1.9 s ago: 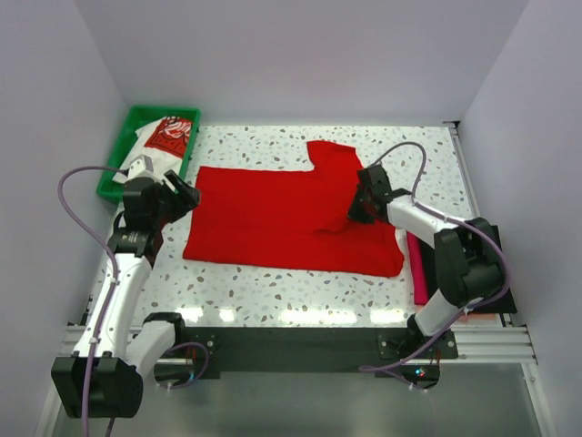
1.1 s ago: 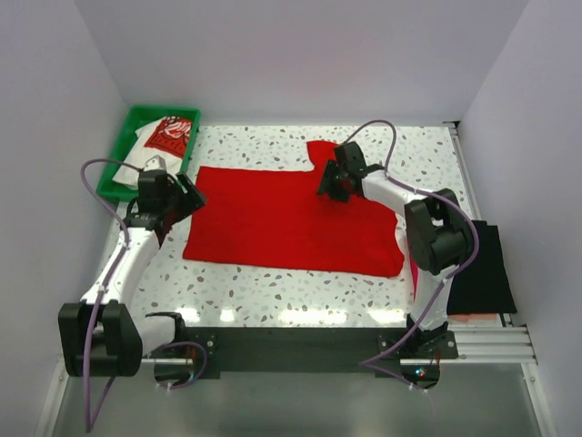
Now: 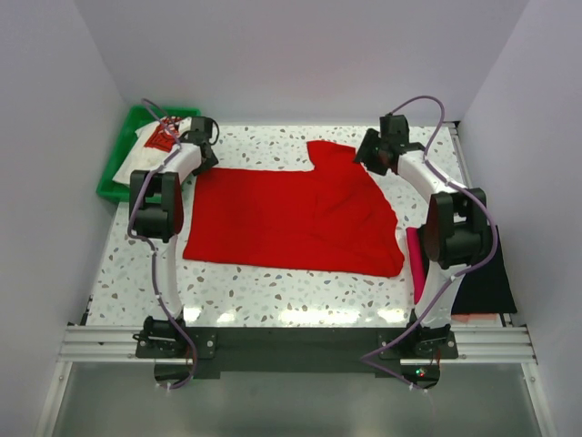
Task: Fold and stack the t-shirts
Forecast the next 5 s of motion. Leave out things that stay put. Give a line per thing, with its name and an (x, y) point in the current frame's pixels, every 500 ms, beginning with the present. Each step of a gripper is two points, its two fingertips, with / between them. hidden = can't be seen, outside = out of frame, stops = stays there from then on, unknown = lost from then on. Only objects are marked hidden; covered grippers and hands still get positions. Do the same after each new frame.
red t-shirt: (298, 216) (298, 216) (298, 216) (298, 216) (298, 216) (298, 216) (299, 215) (302, 208) (302, 200) (299, 207) (299, 213)
robot's left gripper: (199, 170)/(208, 166) (198, 164)/(207, 160) (203, 165)/(203, 165) (205, 164)/(205, 164) (207, 164)/(207, 164) (207, 164)/(207, 164) (207, 164)/(207, 164) (204, 156)/(204, 156) (204, 147)/(204, 147) (198, 160)/(198, 160) (196, 171)/(196, 171)
robot's right gripper: (354, 161)/(367, 167) (353, 161)/(366, 167) (355, 161)/(369, 167) (362, 157)/(374, 161) (359, 153)/(370, 157) (344, 146)/(353, 149) (352, 149)/(352, 149) (367, 132)/(367, 132) (373, 131)/(373, 131) (384, 165)/(384, 165) (380, 192)/(380, 192)

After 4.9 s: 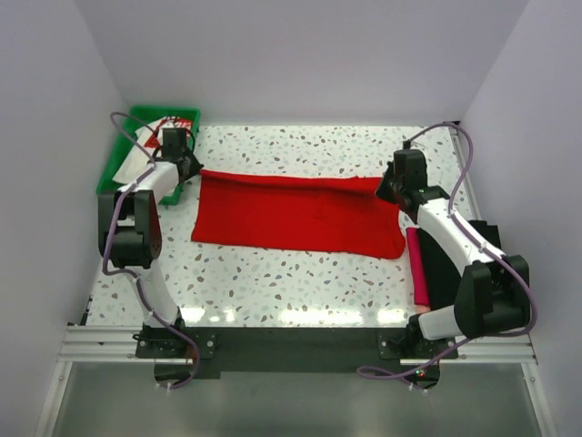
robot's left gripper: (195, 169)/(195, 169) (196, 188)/(196, 188) (197, 196)/(197, 196) (196, 194)/(196, 194) (191, 194)/(203, 185) (206, 191)/(219, 184) (208, 193)/(222, 186) (209, 193)/(223, 187) (209, 194)/(223, 188) (209, 196)/(223, 189) (216, 204)/(227, 199)
robot's right gripper: (380, 189)/(380, 189) (384, 208)/(384, 208) (376, 226)/(376, 226) (375, 224)/(375, 224) (362, 224)/(377, 230) (349, 191)/(361, 194) (351, 196)/(360, 198) (353, 197)/(353, 197) (337, 211)/(337, 211) (322, 223)/(327, 224) (332, 228)/(341, 230)

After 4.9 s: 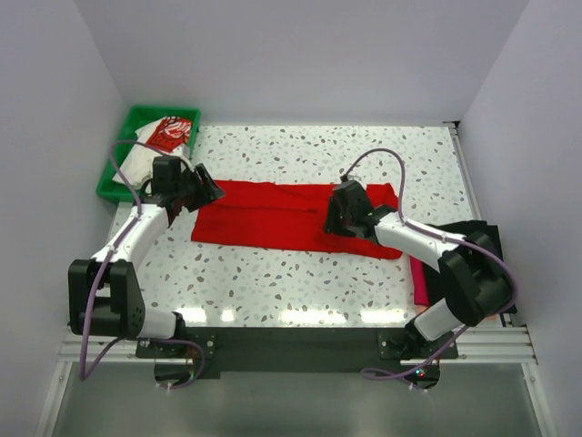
robot's left gripper: (211, 200)/(224, 194) (226, 223)/(229, 222) (227, 232)/(227, 232) (281, 266)/(281, 266) (329, 271)/(331, 270) (314, 249)/(324, 248) (260, 271)/(272, 268) (252, 290)/(265, 287) (260, 294)/(266, 293) (267, 304)/(267, 304) (280, 282)/(280, 282)
robot's right gripper: (325, 227)/(336, 229) (355, 225)/(364, 229) (353, 211)/(362, 215) (333, 163)/(344, 166) (302, 156)/(319, 156) (310, 142)/(335, 145) (336, 242)/(355, 246) (334, 289)/(349, 292) (331, 294)/(340, 298) (339, 303)/(339, 303) (341, 287)/(341, 287)

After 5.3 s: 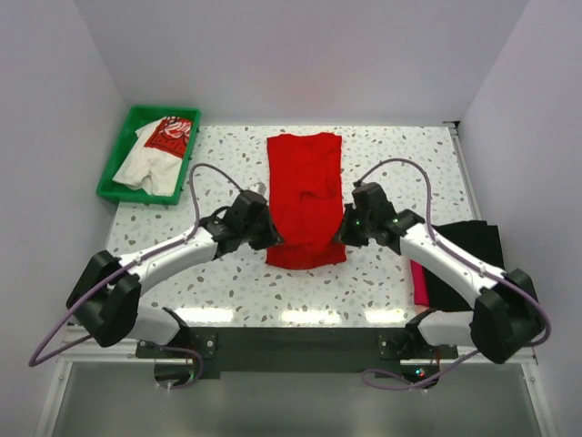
red t-shirt: (306, 201) (306, 192) stops
robot's left gripper: (283, 240)/(283, 240) (276, 205)/(276, 205) (275, 195)/(275, 195) (264, 182)/(273, 177) (289, 193)/(289, 193) (290, 187)/(290, 187) (283, 194)/(283, 194) (283, 193)/(283, 193) (282, 191)/(282, 191) stops
robot's right gripper: (334, 239)/(334, 239) (336, 204)/(336, 204) (339, 194)/(339, 194) (338, 182)/(350, 189) (316, 197)/(320, 198) (308, 182)/(311, 182) (311, 187)/(315, 187) (326, 170)/(332, 171) (325, 190)/(329, 190) (328, 193)/(333, 194) (330, 192)/(335, 194)

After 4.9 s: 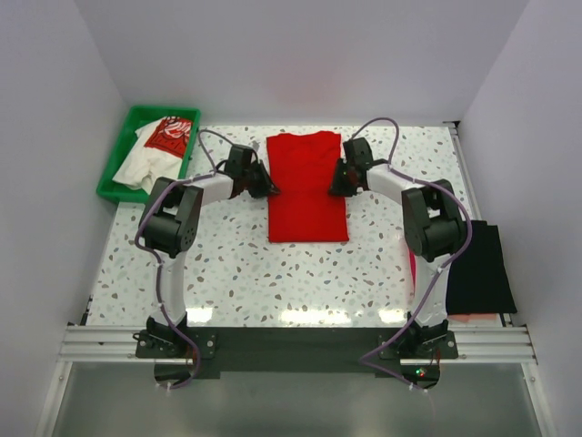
red t-shirt: (306, 188) (306, 191) (306, 201) (306, 208) (306, 208) (306, 208) (306, 208) (306, 217) (307, 228) (308, 217) (307, 199)
robot's left gripper: (278, 191)/(278, 191) (275, 198)/(275, 198) (268, 215)/(268, 215) (262, 215)/(266, 213) (248, 244)/(260, 238) (255, 263)/(266, 258) (266, 264)/(272, 261) (271, 264)/(271, 264) (270, 282)/(270, 282) (274, 239)/(274, 239) (272, 176)/(272, 176)
robot's right gripper: (330, 192)/(335, 193) (330, 196)/(335, 198) (329, 213)/(334, 215) (339, 217)/(346, 219) (351, 243)/(360, 247) (346, 262)/(355, 266) (339, 260)/(347, 265) (339, 264)/(339, 264) (350, 281)/(350, 281) (354, 250)/(354, 250) (345, 185)/(345, 185)

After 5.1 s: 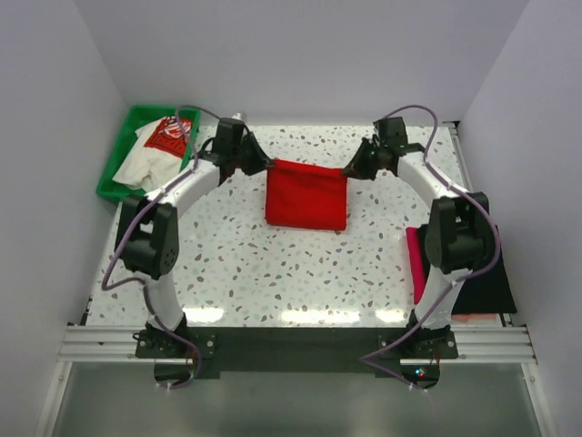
red t-shirt: (306, 195) (308, 189) (308, 189) (308, 189) (309, 189) (324, 191) (358, 194) (402, 193) (444, 198) (456, 202) (460, 208)
robot's left gripper: (273, 165)/(273, 165) (265, 167)/(276, 159) (277, 173)/(279, 172) (289, 200)/(289, 200) (288, 202)/(288, 202) (286, 195)/(286, 195) (280, 176)/(281, 176) (279, 179)/(279, 179) (280, 179)/(280, 179) (280, 180)/(280, 180) (278, 190)/(278, 190)
robot's right gripper: (344, 174)/(344, 174) (338, 161)/(353, 172) (339, 182)/(356, 189) (336, 185)/(353, 190) (340, 188)/(341, 188) (353, 193)/(353, 193) (391, 190)/(391, 190) (431, 172)/(431, 172) (475, 172)/(475, 172) (487, 171)/(487, 171) (487, 200)/(497, 214)

